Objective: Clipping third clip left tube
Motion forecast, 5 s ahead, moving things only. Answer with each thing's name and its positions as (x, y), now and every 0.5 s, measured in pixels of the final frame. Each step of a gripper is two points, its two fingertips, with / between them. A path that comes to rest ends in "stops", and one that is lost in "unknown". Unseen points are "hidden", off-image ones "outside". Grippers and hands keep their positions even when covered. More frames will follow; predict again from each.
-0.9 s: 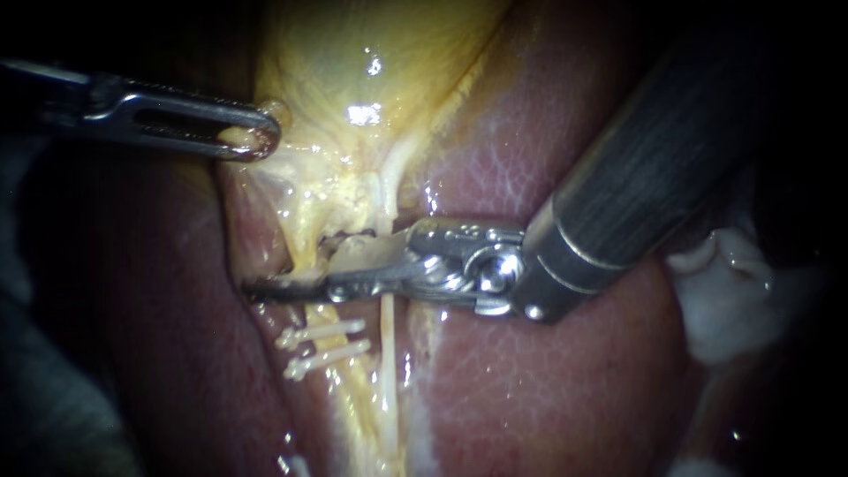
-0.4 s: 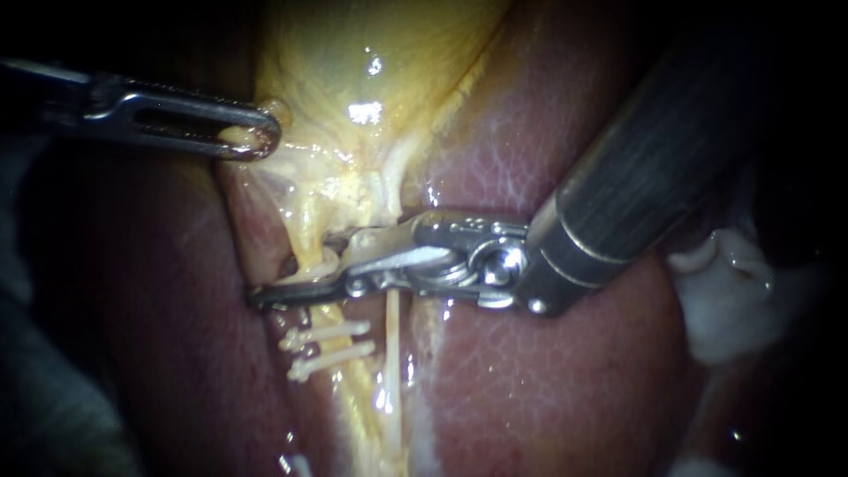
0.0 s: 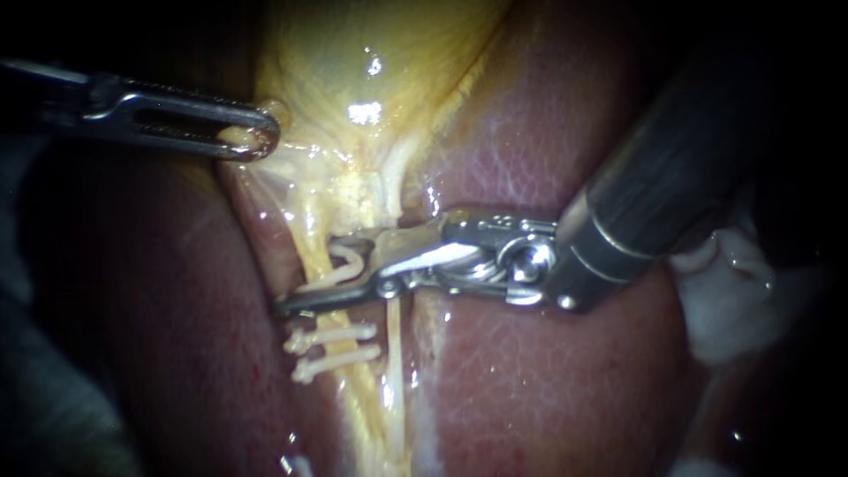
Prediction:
white surgical clip: (325, 274) (347, 280) (367, 276) (371, 276) (375, 277) (379, 277) (359, 294) (339, 297) (318, 288) (299, 265) (285, 269)
right gripper: (277, 307)/(294, 258) (301, 322)/(311, 252) (323, 315)/(330, 249) (329, 317)/(333, 252) (335, 318)/(337, 255) (341, 319)/(341, 258) (318, 338)/(318, 273) (302, 337)/(294, 281) (280, 323)/(269, 272) (258, 299)/(248, 249) (242, 288)/(238, 266)

